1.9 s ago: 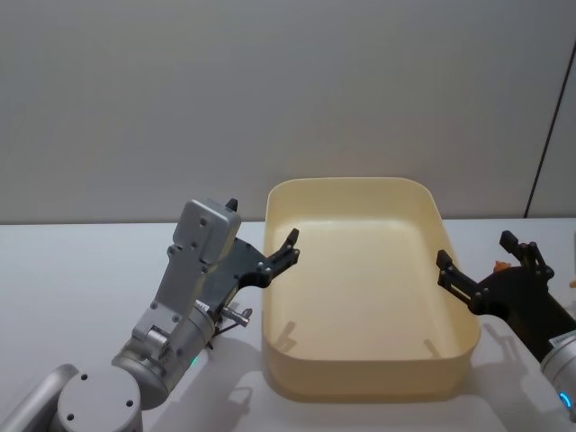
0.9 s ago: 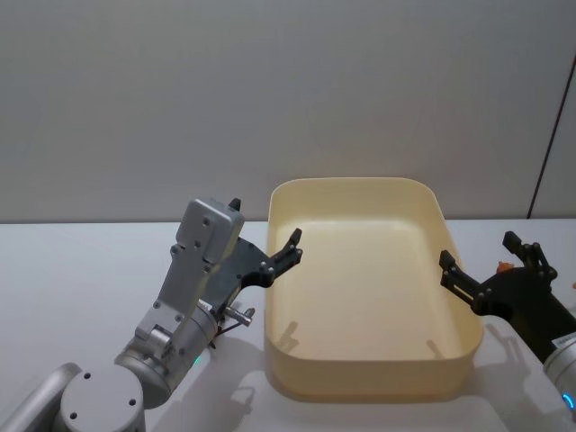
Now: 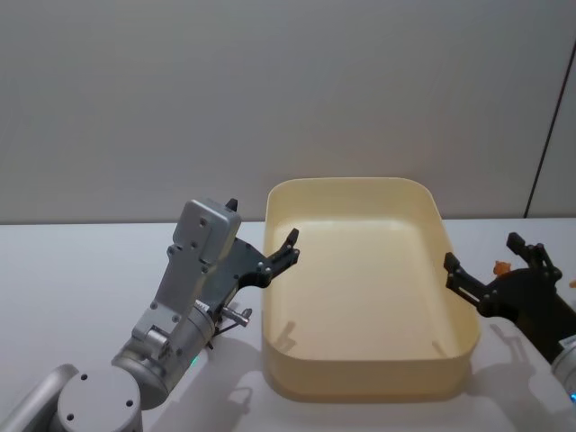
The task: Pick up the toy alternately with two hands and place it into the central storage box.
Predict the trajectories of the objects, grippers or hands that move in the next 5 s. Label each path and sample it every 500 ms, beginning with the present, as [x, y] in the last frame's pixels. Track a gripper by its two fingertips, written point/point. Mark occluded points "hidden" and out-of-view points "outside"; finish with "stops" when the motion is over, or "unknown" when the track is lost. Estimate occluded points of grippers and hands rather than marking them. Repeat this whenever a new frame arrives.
orange toy tiger: [514, 296] [514, 296] [514, 296] [514, 295] [513, 294] [512, 293] [525, 275] [521, 241] [458, 254] [386, 278] [358, 274]
robot's right gripper: [450, 255]/[509, 235] [485, 260]/[544, 240] [514, 292]/[573, 273] [504, 301]/[560, 283] [486, 301]/[531, 286] [490, 298]/[512, 291] [515, 287]/[531, 282] [515, 245]/[533, 239] [451, 222]/[467, 215] [376, 224]/[405, 209] [393, 212]/[441, 191]

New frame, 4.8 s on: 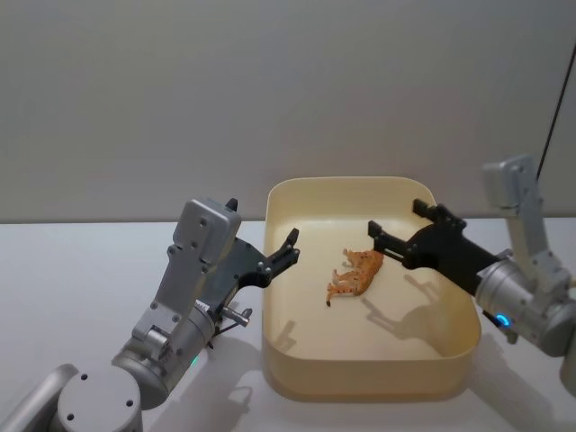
tan toy cow: [574, 303] [574, 303] [574, 303] [574, 303] [574, 303] [574, 303] [574, 301] [574, 297] [567, 266] [491, 230] [405, 259]
robot's right gripper: [372, 222]/[414, 201] [441, 191]/[494, 174] [543, 184]/outside outside outside outside [574, 315]/outside outside [557, 276]/outside [485, 226]/[503, 219] [396, 220]/[419, 209]

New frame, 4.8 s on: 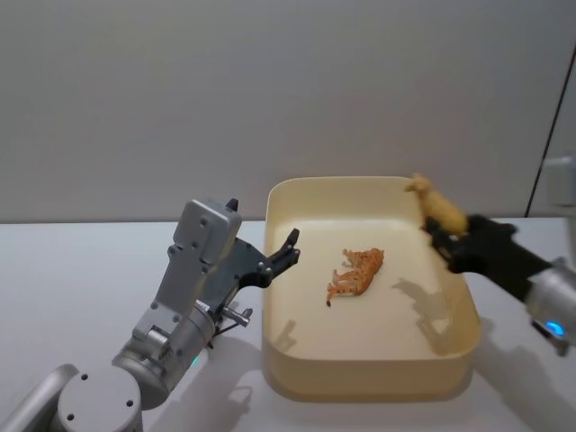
tan toy cow: [440, 210] [353, 333] stops
black toy animal: [212, 311] [212, 311] [212, 311] [212, 311] [212, 311] [212, 311] [212, 311] [212, 311] [205, 301] [196, 288] [204, 267]
robot's left gripper: [231, 205]/[289, 233] [231, 205]/[289, 233] [231, 205]/[289, 233] [232, 206]/[289, 234] [223, 221]/[279, 247] [183, 250]/[241, 268] [168, 278]/[225, 291] [167, 294]/[222, 304] [176, 303]/[215, 308] [185, 304]/[203, 306] [179, 255]/[198, 258]
robot's right gripper: [426, 218]/[442, 211] [368, 222]/[403, 205] [403, 214]/[451, 194] [484, 207]/[538, 195] [513, 205]/[570, 195] [523, 205]/outside stops

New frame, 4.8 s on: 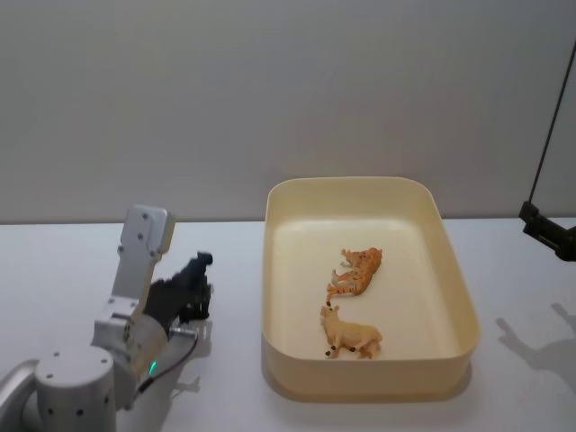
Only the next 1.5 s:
black toy animal: [191, 281] [223, 245] [263, 217] [319, 219]
robot's left gripper: [178, 281]/[197, 283] [197, 228]/[216, 232] [249, 215]/[267, 222] [314, 215]/[334, 227]

